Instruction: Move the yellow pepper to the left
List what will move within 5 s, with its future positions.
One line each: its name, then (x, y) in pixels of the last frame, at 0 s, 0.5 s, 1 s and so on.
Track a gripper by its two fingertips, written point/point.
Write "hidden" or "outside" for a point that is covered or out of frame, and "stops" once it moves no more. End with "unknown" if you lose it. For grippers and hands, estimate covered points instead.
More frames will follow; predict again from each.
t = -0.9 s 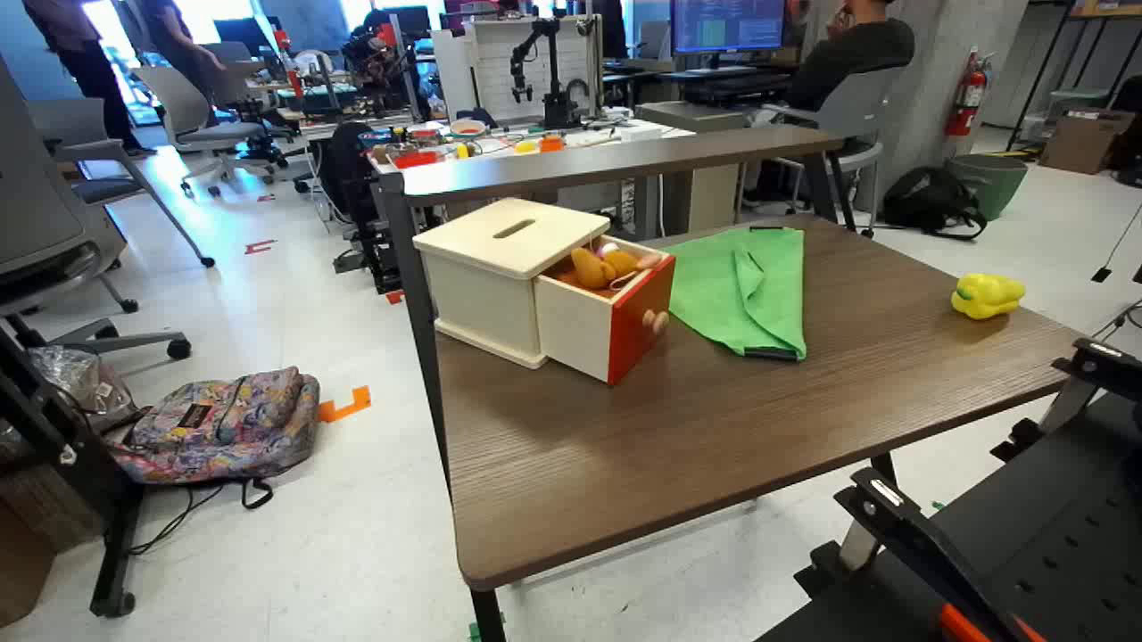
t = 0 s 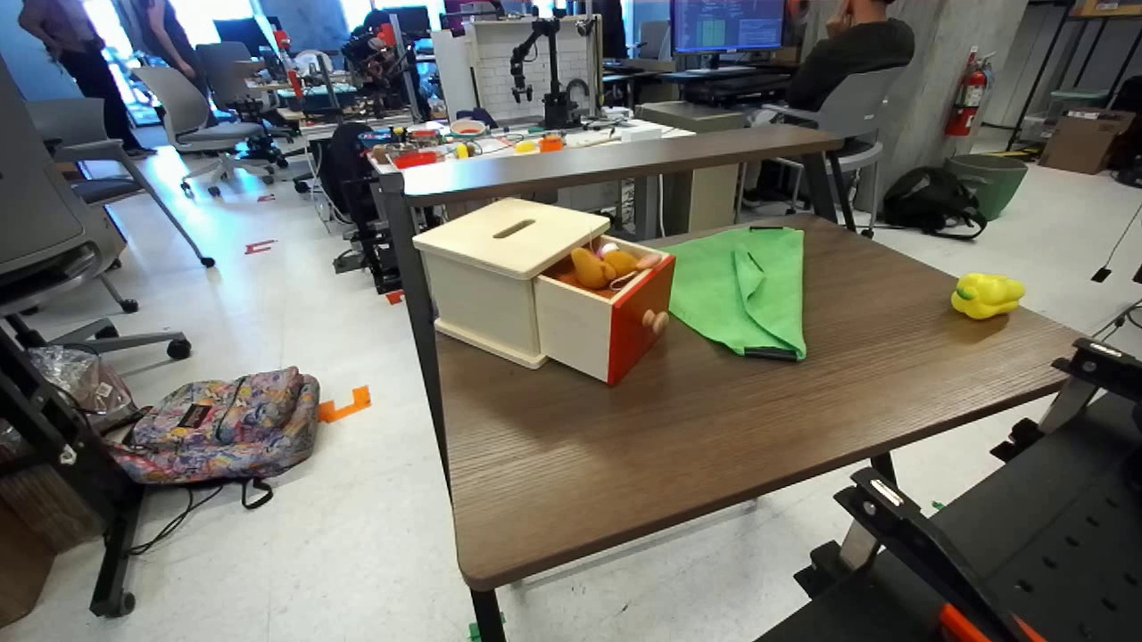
gripper: outside outside outside (957, 140)/(868, 107) (963, 213)/(880, 181) (966, 224)/(885, 191) (970, 232)/(887, 201) (1005, 262)/(915, 232) (1036, 284)/(945, 253) (1020, 306)/(955, 283) (1006, 308)/(963, 293)

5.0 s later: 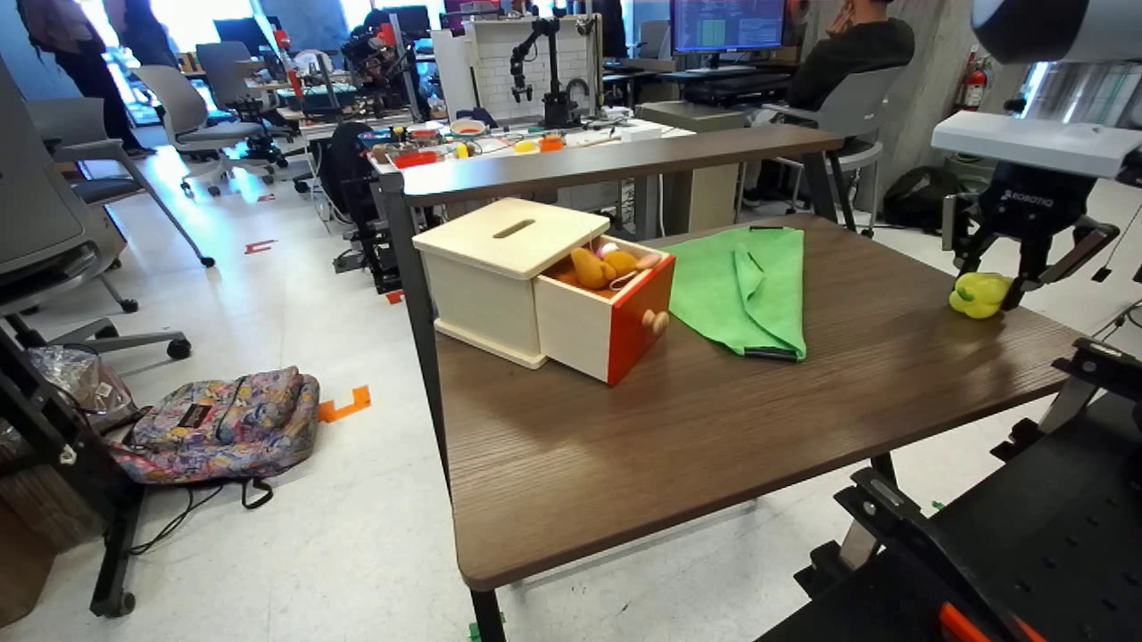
yellow pepper: (983, 294) (1013, 302) (1031, 282) (948, 263) (860, 275) (788, 308) (771, 362) stops
gripper: (1006, 308)/(963, 293) (1039, 317)/(991, 299) (1058, 296)/(1003, 275) (975, 276)/(921, 256) (886, 287)/(831, 268) (810, 317)/(757, 303) (797, 367)/(746, 358) (793, 369)/(734, 359) (820, 365)/(722, 348) (880, 327)/(770, 306) (928, 289)/(809, 261)

